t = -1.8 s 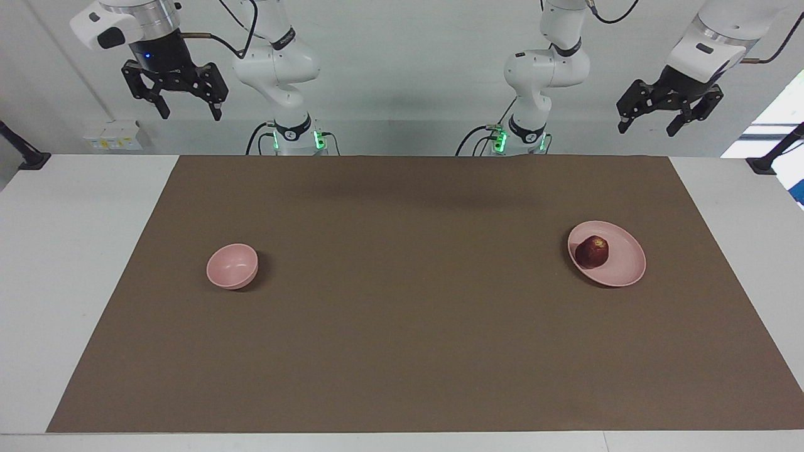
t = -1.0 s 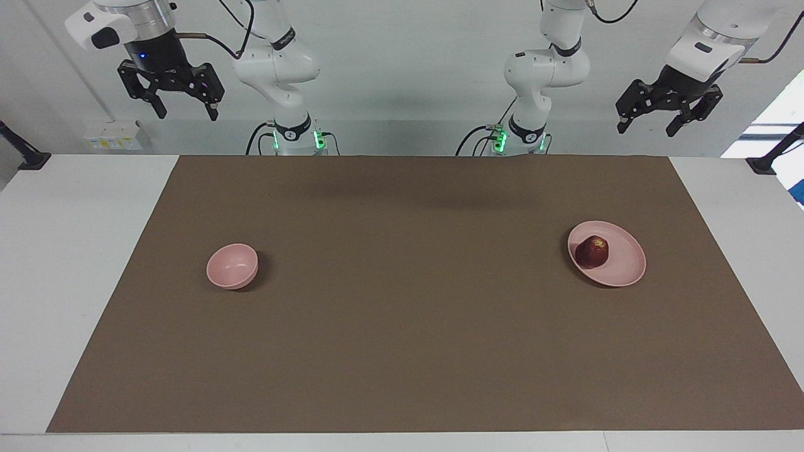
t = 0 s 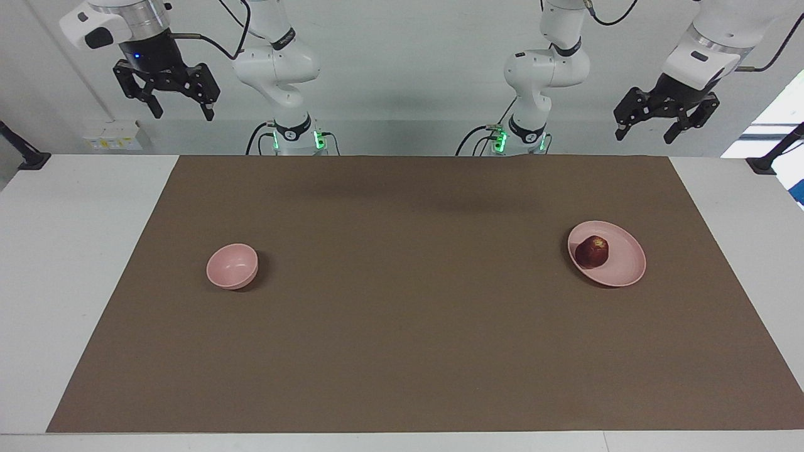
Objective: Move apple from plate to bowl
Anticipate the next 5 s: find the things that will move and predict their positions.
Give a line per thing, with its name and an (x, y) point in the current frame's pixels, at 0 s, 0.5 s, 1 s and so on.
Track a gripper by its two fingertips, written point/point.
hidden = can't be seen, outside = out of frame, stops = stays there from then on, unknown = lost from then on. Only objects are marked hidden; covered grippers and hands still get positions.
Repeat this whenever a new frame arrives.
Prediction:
dark red apple: (592, 252) (592, 252) (592, 252) (592, 252) (592, 252) (594, 252) (590, 247) (553, 228) (497, 219) (437, 208) (402, 193)
robot's left gripper: (621, 137)/(666, 139) (610, 167)/(653, 169) (594, 213)/(633, 214) (589, 236)/(624, 237) (582, 249)/(616, 249) (584, 251)/(608, 251) (588, 243)/(613, 244) (551, 221)/(573, 225) (495, 209)/(513, 217) (435, 197)/(451, 207) (394, 181)/(410, 192)
robot's right gripper: (161, 115)/(209, 117) (162, 112)/(210, 114) (169, 112)/(217, 113) (164, 109)/(210, 109) (180, 115)/(225, 115) (182, 116)/(226, 116) (182, 116)/(226, 116) (195, 120)/(238, 117) (238, 148)/(275, 146) (284, 160)/(312, 166) (323, 162)/(342, 177)

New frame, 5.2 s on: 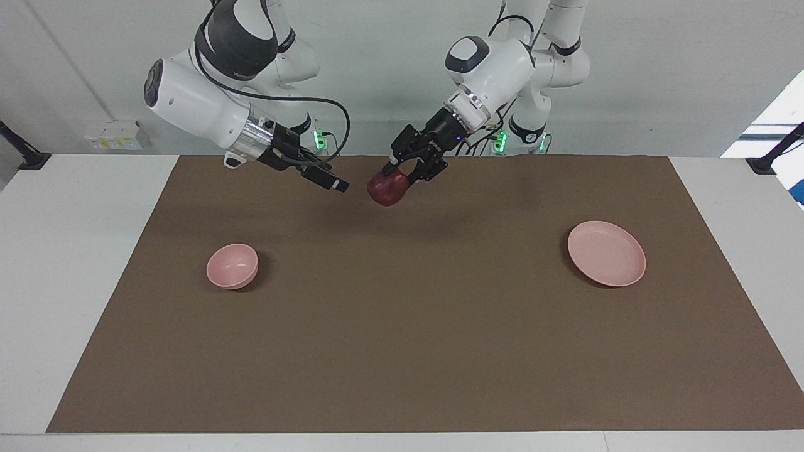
dark red apple: (387, 187) (374, 174) (370, 171) (369, 172) (368, 172) (364, 171) (357, 170) (312, 186) (265, 215) (238, 245) (229, 259)
robot's left gripper: (385, 173)/(401, 187) (373, 160)/(389, 176) (367, 155)/(383, 171) (367, 157)/(383, 173) (365, 156)/(381, 173) (365, 156)/(380, 172) (371, 156)/(392, 178) (387, 172)/(409, 190) (453, 196)/(485, 207) (523, 212)/(559, 216) (594, 185)/(638, 188)
robot's right gripper: (330, 171)/(346, 188) (341, 179)/(356, 196) (355, 174)/(371, 190) (359, 166)/(376, 182) (362, 165)/(377, 178) (361, 165)/(376, 178) (351, 165)/(366, 177) (303, 183)/(325, 188) (250, 215)/(278, 216) (225, 247)/(255, 245) (217, 259)/(247, 257)

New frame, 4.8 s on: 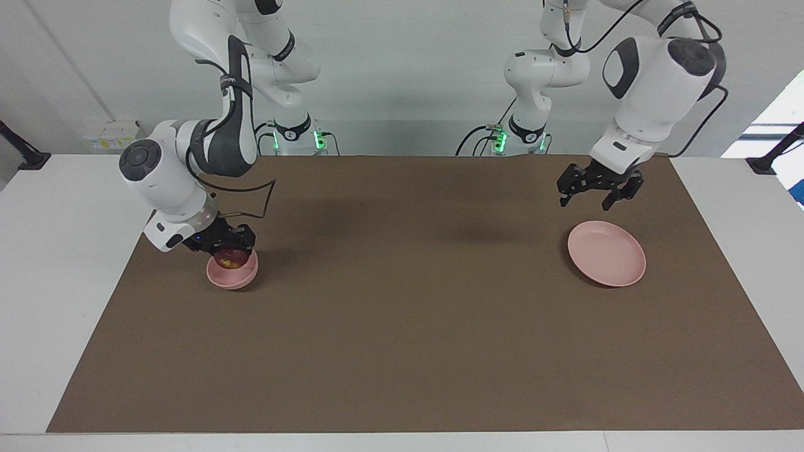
robot's left gripper: (564, 204)/(604, 208) (608, 161)/(653, 164) (613, 141)/(659, 144) stops
robot's right gripper: (218, 254)/(248, 252) (214, 263)/(244, 260) (214, 266)/(244, 264) (217, 269)/(247, 267) (218, 269)/(247, 268) (218, 270)/(248, 268) (217, 270)/(248, 268) (214, 269)/(250, 267) (206, 258)/(244, 255) (193, 216)/(234, 215) (168, 169)/(213, 168)

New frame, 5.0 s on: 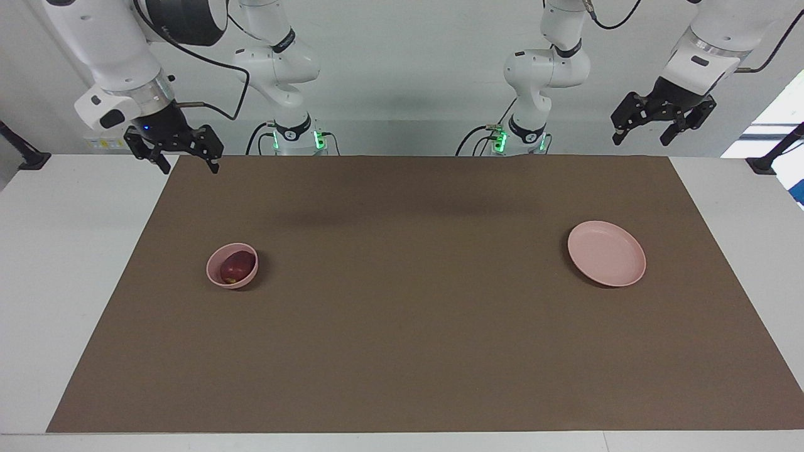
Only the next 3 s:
robot's right gripper: (168, 169)/(214, 169) (156, 149)/(203, 149) (150, 131)/(199, 129) (152, 110)/(201, 109) (170, 113)/(219, 110) stops

